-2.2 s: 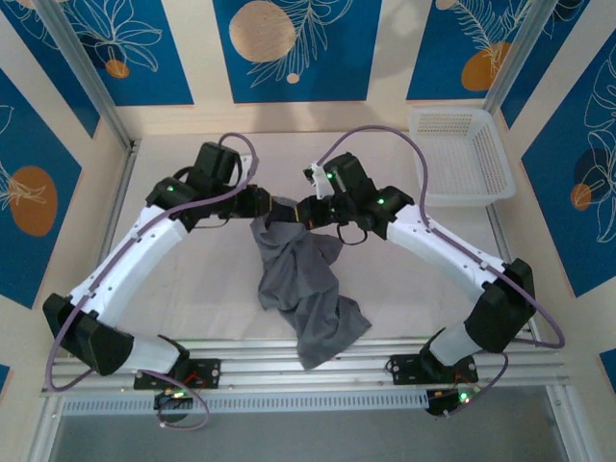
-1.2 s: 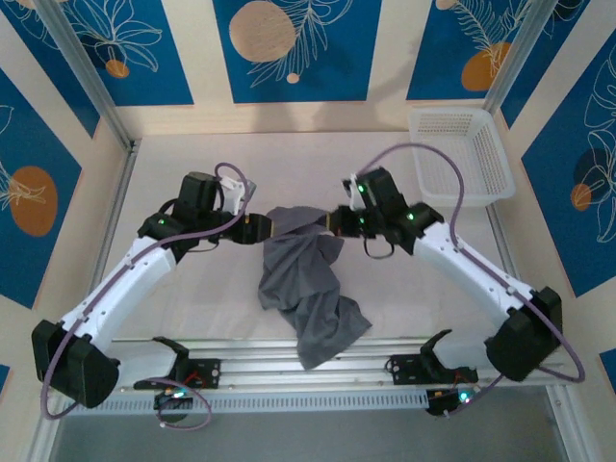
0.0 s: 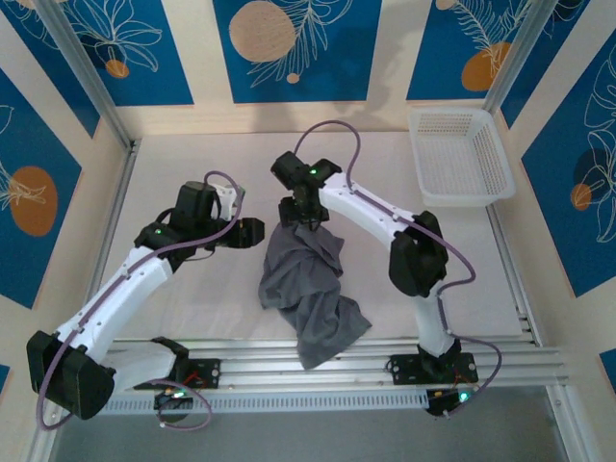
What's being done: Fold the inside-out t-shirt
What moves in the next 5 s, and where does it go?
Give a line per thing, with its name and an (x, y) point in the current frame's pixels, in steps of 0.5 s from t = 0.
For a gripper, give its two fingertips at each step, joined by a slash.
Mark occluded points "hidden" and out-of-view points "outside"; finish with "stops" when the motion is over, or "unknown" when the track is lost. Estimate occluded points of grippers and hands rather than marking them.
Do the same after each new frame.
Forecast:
grey t-shirt: (308, 289) (308, 289) (308, 289) (308, 289) (308, 289) (308, 289) (308, 288) (309, 286) (312, 278) (327, 246) (342, 213)
robot's left gripper: (245, 228)/(263, 229) (244, 231)/(263, 231) (246, 230)/(264, 230) (247, 231)/(265, 231) (247, 232)/(265, 231) (253, 235)/(270, 235) (254, 234)/(271, 233) (254, 231)/(272, 229) (272, 244)/(290, 245) (308, 322)/(329, 333) (269, 232)/(269, 232)
robot's right gripper: (290, 221)/(314, 217) (304, 229)/(319, 226) (307, 233)/(328, 228) (316, 226)/(334, 221) (320, 230)/(338, 230) (336, 213)/(352, 217) (329, 224)/(341, 228) (323, 224)/(327, 226) (342, 192)/(342, 192) (365, 172)/(365, 172) (441, 139)/(441, 140)

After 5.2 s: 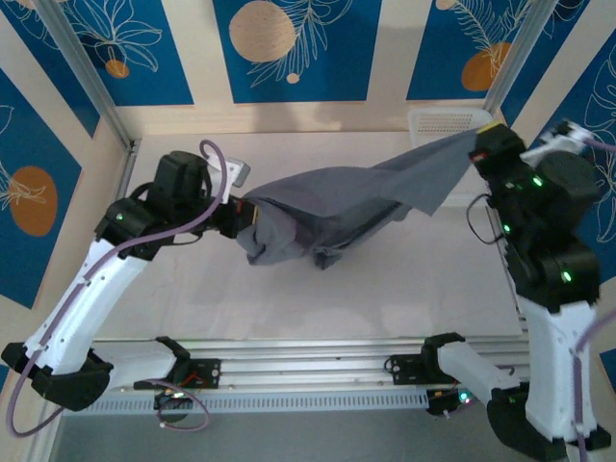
grey t-shirt: (348, 200) (357, 222) (346, 252) (346, 252) (348, 246) (346, 220) (325, 147) (317, 193) (316, 205) (314, 217) (315, 231)
robot's left gripper: (254, 210)/(254, 210) (248, 210)/(252, 210) (238, 224)/(249, 221) (249, 267)/(257, 259) (250, 261)/(258, 254) (223, 145)/(223, 145) (111, 99)/(111, 99) (61, 108)/(61, 108) (68, 92)/(68, 92) (170, 73)/(170, 73) (186, 129)/(206, 120)
robot's right gripper: (491, 125)/(491, 126) (474, 124)/(475, 125) (430, 163)/(431, 163) (427, 164)/(427, 165) (429, 163)/(430, 164) (461, 97)/(462, 97) (602, 35)/(602, 36) outside outside (461, 5)/(461, 6) (365, 73)/(383, 97)

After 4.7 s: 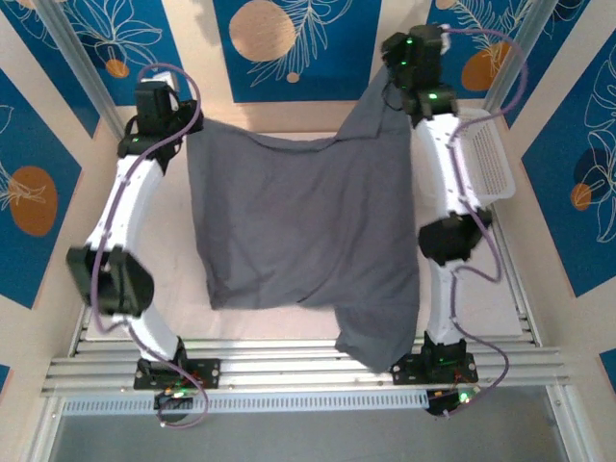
grey t-shirt: (314, 222) (316, 236) (316, 241) (313, 232) (311, 223) stops
robot's left gripper: (183, 111)/(193, 108) (197, 133)/(213, 125) (233, 233)/(233, 233) (228, 210)/(228, 210) (213, 180)/(217, 177) (213, 184)/(226, 179) (249, 263)/(266, 262) stops
robot's right gripper: (393, 40)/(399, 50) (373, 79)/(397, 103) (373, 231)/(373, 232) (350, 221)/(350, 222) (345, 175)/(346, 176) (399, 263)/(406, 270) (388, 322)/(399, 330) (387, 320)/(398, 329) (390, 321)/(400, 334) (389, 316)/(397, 328) (392, 323)/(397, 329)

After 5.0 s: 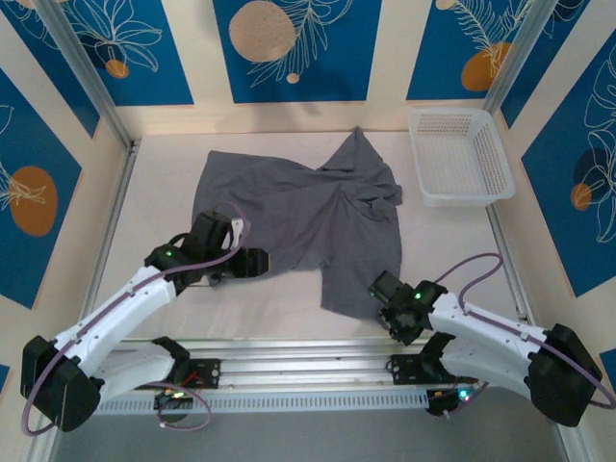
grey t-shirt: (310, 222) (310, 222) (310, 221) (310, 222) (310, 222) (310, 222) (309, 218) (307, 208) (307, 200) stops
robot's left gripper: (249, 264)/(267, 263) (249, 265)/(267, 264) (222, 271)/(240, 266) (221, 270)/(239, 265) (222, 271)/(240, 266) (209, 277)/(224, 271) (210, 281)/(222, 277) (201, 248)/(201, 248) (196, 218)/(199, 217) (199, 216)/(207, 213) (210, 226)/(218, 225)
robot's right gripper: (392, 323)/(397, 329) (387, 317)/(387, 318) (388, 288)/(388, 288) (379, 295)/(389, 304) (380, 305)/(389, 312) (385, 296)/(386, 296) (379, 284)/(380, 285) (411, 246)/(411, 247) (428, 219)/(428, 219) (398, 214)/(398, 214) (395, 214)/(396, 214)

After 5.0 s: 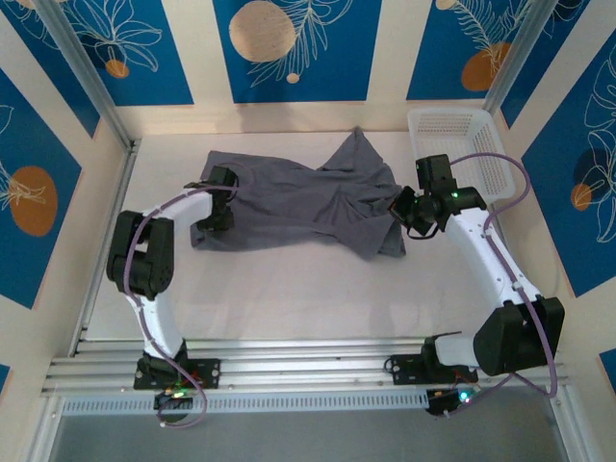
grey t-shirt: (306, 200) (308, 178) (311, 160) (315, 164) (308, 183) (303, 129) (304, 156) (305, 183) (307, 222) (308, 240) (307, 239)
robot's left gripper: (209, 226)/(218, 225) (208, 224)/(208, 224) (131, 101)/(131, 101) (74, 76)/(74, 76) (114, 52)/(114, 52) (114, 18)/(114, 18) (209, 201)/(209, 201) (204, 232)/(204, 232) (170, 255)/(177, 250) (189, 230)/(203, 221) (223, 207)/(223, 207)
robot's right gripper: (395, 214)/(396, 214) (396, 211)/(397, 211) (480, 84)/(480, 85) (591, 33)/(590, 34) outside outside (378, 168)/(378, 168) (385, 221)/(386, 222) (419, 300)/(420, 312) (400, 215)/(412, 231) (360, 200)/(360, 201)

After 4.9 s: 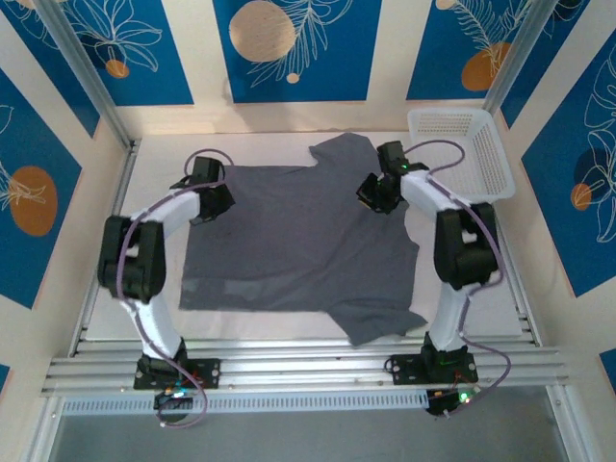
grey t-shirt: (308, 240) (304, 235) (300, 225) stops
robot's left gripper: (222, 205)/(222, 205) (218, 193)/(218, 193) (209, 192)/(216, 185) (172, 221)/(189, 208) (167, 268)/(186, 252) (161, 279)/(181, 260) (174, 303)/(191, 285) (179, 297)/(192, 284) (179, 294)/(191, 283) (180, 287)/(188, 278) (184, 287)/(189, 281)
robot's right gripper: (363, 201)/(364, 201) (352, 190)/(352, 190) (354, 173)/(356, 174) (404, 257)/(412, 264) (397, 284)/(404, 290) (397, 291)/(397, 291) (405, 275)/(406, 276) stops

